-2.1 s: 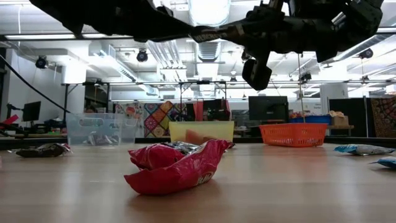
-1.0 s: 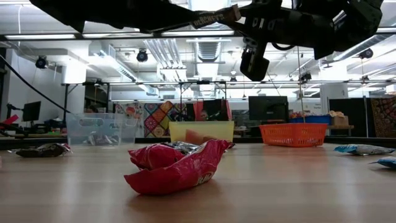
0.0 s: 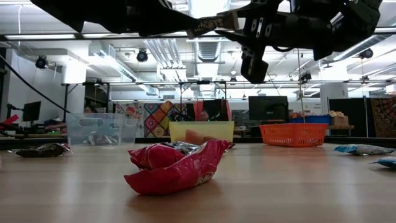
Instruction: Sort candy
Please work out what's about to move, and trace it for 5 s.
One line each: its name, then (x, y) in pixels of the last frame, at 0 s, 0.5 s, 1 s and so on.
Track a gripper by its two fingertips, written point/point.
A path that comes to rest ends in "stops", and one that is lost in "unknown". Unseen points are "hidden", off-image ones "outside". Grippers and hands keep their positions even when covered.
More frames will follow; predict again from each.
brown Hershey's bar: (212, 24) (160, 79) (116, 108) (106, 121) (103, 130) (99, 139) stops
blue and white candy packet: (364, 149) (364, 149) (364, 149) (364, 149) (364, 149) (364, 149) (364, 149) (365, 148) (338, 130) (270, 86) (286, 108)
robot's left gripper: (196, 22)/(196, 22) (149, 73)/(149, 73) (112, 103)/(112, 103) (108, 107)/(113, 109) (139, 90)/(143, 88) (156, 68)/(159, 65) (157, 75)/(160, 72) (159, 79)/(162, 77) (162, 76)/(165, 73) (164, 73)/(167, 71) (164, 73)/(167, 70)
robot's right gripper: (217, 20)/(216, 32) (224, 40)/(224, 55) (225, 43)/(225, 57) (226, 48)/(227, 62) (263, 103)/(269, 111) (354, 121)/(344, 121) (371, 134)/(358, 133) (382, 159)/(367, 155) (352, 137)/(351, 137) (271, 89)/(272, 89) (291, 112)/(292, 112)

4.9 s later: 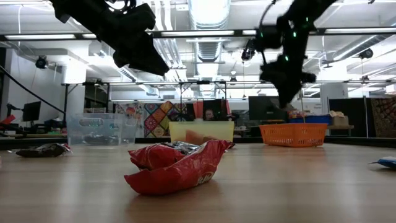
brown chocolate bar: (222, 146) (222, 146) (222, 146) (222, 146) (222, 146) (222, 146) (222, 146) (221, 144) (219, 139) (211, 109) (208, 86)
robot's left gripper: (164, 73)/(167, 70) (164, 73)/(168, 70) (164, 72)/(168, 70) (165, 72)/(168, 69) (165, 71)/(169, 69) (165, 71)/(169, 68) (165, 71)/(169, 69) (166, 71)/(169, 69) (167, 71)/(169, 68) (192, 76)/(189, 74) (199, 84)/(197, 82)
robot's right gripper: (285, 107)/(286, 107) (290, 116)/(295, 115) (278, 108)/(282, 109) (249, 92)/(250, 93) (235, 112)/(235, 112) (233, 135)/(233, 134) (228, 137)/(228, 134) (227, 149)/(228, 144) (226, 145)/(226, 145) (213, 99)/(213, 100) (216, 87)/(216, 88)

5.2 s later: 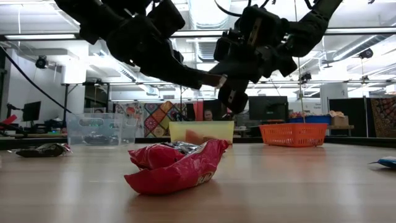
brown chocolate bar: (207, 79) (193, 89) (166, 97) (115, 109) (108, 129) (103, 138) stops
robot's left gripper: (199, 85)/(196, 84) (198, 84)/(198, 84) (156, 99)/(156, 99) (110, 104)/(110, 104) (111, 114)/(113, 116) (118, 109)/(122, 112) (154, 84)/(156, 84) (161, 70)/(162, 68) stops
robot's right gripper: (210, 77)/(210, 77) (210, 76)/(209, 78) (204, 74)/(204, 89) (203, 62)/(203, 75) (209, 74)/(210, 86) (232, 91)/(232, 104) (291, 117)/(286, 128) (395, 146)/(372, 151) outside outside outside/(381, 169)

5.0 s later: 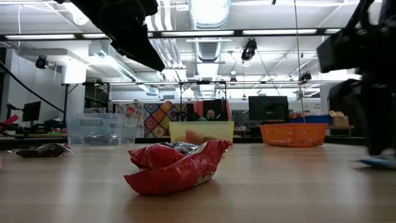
blue and white candy bar: (383, 162) (362, 158) (357, 157) (357, 156) (350, 151) (309, 116) (286, 105) (285, 122) hidden hidden hidden
robot's left gripper: (162, 69)/(163, 68) (162, 69)/(163, 68) (163, 68)/(164, 67) (165, 66)/(166, 64) (165, 65)/(167, 63) (169, 61)/(170, 59) (170, 60)/(171, 58) (170, 60)/(171, 58) (168, 62)/(169, 59) (127, 93)/(127, 89) (78, 132)/(77, 133)
robot's right gripper: outside/(381, 169) (349, 131)/(336, 129) (354, 137)/(331, 133) (359, 169)/(339, 161) (349, 169)/(342, 166) (287, 105)/(286, 106) (283, 106)/(287, 106) (278, 116)/(286, 116) (269, 105)/(278, 107) (265, 95)/(272, 99) (261, 92)/(268, 96)

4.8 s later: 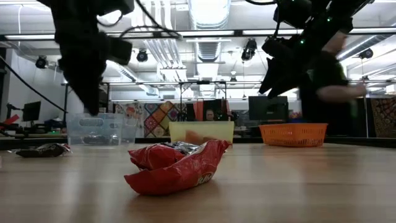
dark brown candy packet: (40, 151) (40, 151) (40, 151) (43, 146) (52, 136) (87, 116) (107, 116) (105, 134) stops
robot's left gripper: (93, 115)/(93, 113) (69, 141)/(63, 145) (58, 145)/(48, 149) (57, 154)/(50, 157) (71, 134)/(70, 134) (120, 91)/(120, 91) (109, 114)/(110, 114) (104, 121)/(108, 124) (119, 105)/(123, 107) (161, 100)/(157, 102) (177, 138)/(172, 143)
robot's right gripper: (262, 92)/(269, 96) (261, 92)/(268, 96) (261, 92)/(268, 96) (261, 91)/(268, 95) (261, 91)/(268, 95) (261, 90)/(267, 95) (261, 90)/(267, 95) (261, 90)/(267, 95) (263, 85)/(268, 93) (276, 75)/(276, 86) (283, 71)/(281, 84)

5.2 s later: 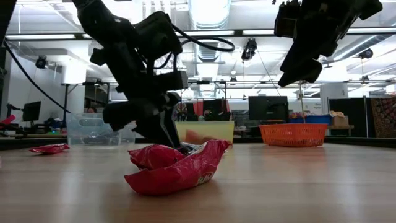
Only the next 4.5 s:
brown and silver chocolate bar: (184, 151) (184, 148) (184, 146) (180, 133) (141, 138) (117, 147) (117, 147) (117, 147) (119, 140) (126, 104)
silver candy packet: (207, 151) (211, 152) (215, 152) (218, 152) stops
robot's left gripper: (176, 146)/(172, 151) (176, 153)/(172, 157) (174, 150)/(170, 151) (175, 137)/(175, 137) (145, 89)/(145, 89) (126, 76)/(126, 76) (119, 118)/(114, 117) (117, 146)/(107, 151) (117, 147)/(114, 148) (128, 104)/(128, 104)

